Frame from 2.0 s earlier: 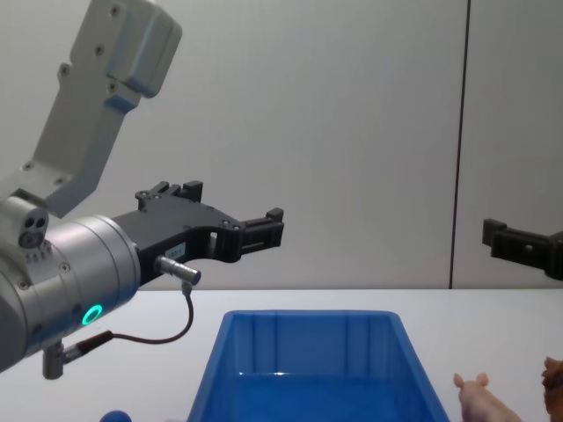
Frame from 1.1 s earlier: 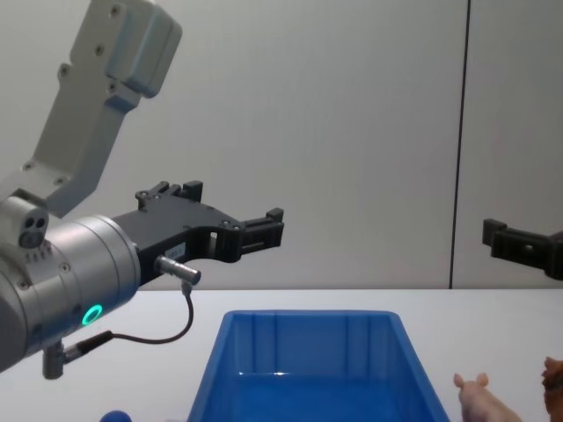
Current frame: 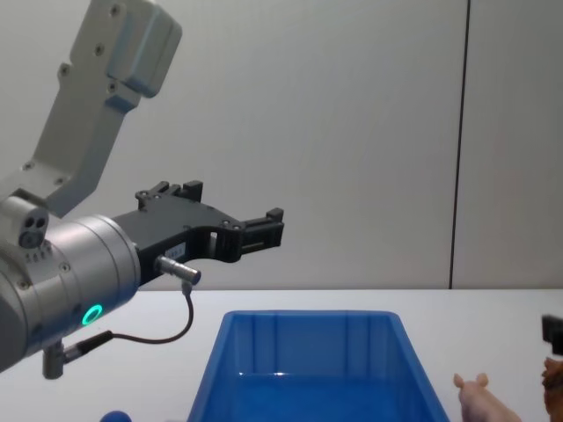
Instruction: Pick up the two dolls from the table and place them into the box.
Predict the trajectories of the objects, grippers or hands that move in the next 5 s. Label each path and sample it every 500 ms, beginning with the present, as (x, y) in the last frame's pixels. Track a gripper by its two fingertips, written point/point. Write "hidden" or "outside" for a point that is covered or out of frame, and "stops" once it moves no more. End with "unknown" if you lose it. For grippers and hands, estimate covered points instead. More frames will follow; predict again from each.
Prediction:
brown toy lion: (557, 393) (557, 393) (557, 393) (556, 375) (553, 344) (521, 275) (428, 243) (301, 357) (300, 392) stops
right gripper: (548, 329)/(561, 311) (550, 389)/(561, 367) (547, 412)/(561, 396) (545, 401)/(561, 388) (545, 366)/(561, 357) (508, 291)/(538, 285) (415, 257)/(448, 253) (323, 279)/(397, 270) (326, 281)/(406, 270) (421, 297)/(503, 285) (469, 379)/(552, 363)

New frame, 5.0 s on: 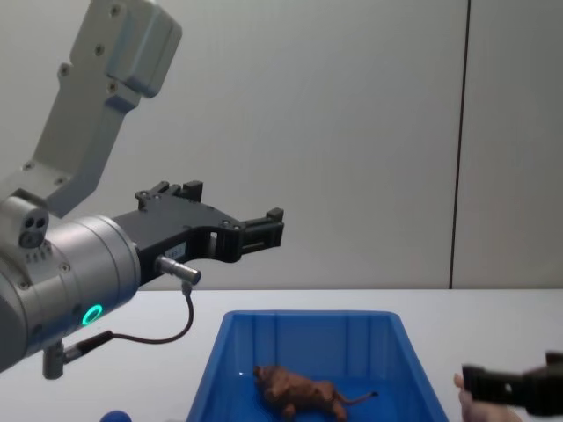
brown toy lion: (300, 392) (300, 392) (300, 392) (300, 392) (300, 392) (300, 392) (284, 393) (278, 393) stops
pink toy pig: (485, 407) (485, 407) (484, 399) (483, 389) (462, 295) (392, 249) (367, 357) (356, 400) stops
left gripper: (194, 190)/(276, 222) (194, 190)/(276, 222) (194, 190)/(276, 222) (194, 190)/(276, 222) (194, 190)/(276, 222) (194, 190)/(276, 222) (194, 190)/(276, 222) (194, 190)/(276, 222) (169, 210)/(251, 243) (126, 243)/(209, 278) (87, 305)/(171, 342)
right gripper: (469, 379)/(552, 363) (469, 415)/(549, 411) (472, 417)/(535, 412) (476, 410)/(518, 400) (451, 311)/(494, 302) (382, 258)/(421, 251) (352, 284)/(419, 275) (387, 295)/(465, 283) (432, 295)/(512, 280) (455, 295)/(536, 279) (466, 295)/(547, 278)

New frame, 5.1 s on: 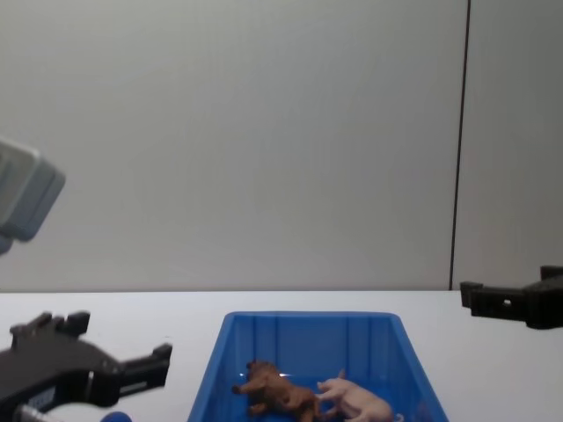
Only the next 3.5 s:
blue toy figure: (116, 419) (116, 419) (116, 419) (120, 413) (153, 345) (230, 358) (317, 395) (369, 418)
left gripper: (79, 321)/(164, 359) (80, 388)/(162, 411) (91, 418)/(148, 420) (100, 418)/(143, 420) (138, 345)/(176, 359) (193, 295)/(243, 320) (251, 254)/(317, 290) (286, 229)/(362, 272)

